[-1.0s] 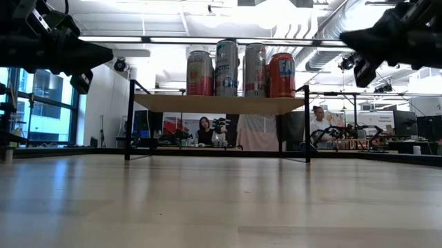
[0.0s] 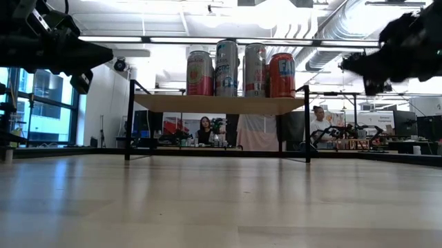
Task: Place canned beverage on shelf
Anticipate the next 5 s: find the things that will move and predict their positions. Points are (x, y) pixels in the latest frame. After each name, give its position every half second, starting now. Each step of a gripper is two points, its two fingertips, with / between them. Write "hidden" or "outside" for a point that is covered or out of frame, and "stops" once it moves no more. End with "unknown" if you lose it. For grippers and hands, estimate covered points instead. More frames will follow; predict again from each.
robot's right gripper: (342, 70)/(342, 70) (343, 55)/(343, 55) (343, 58)/(343, 58) (343, 63)/(343, 63) stops

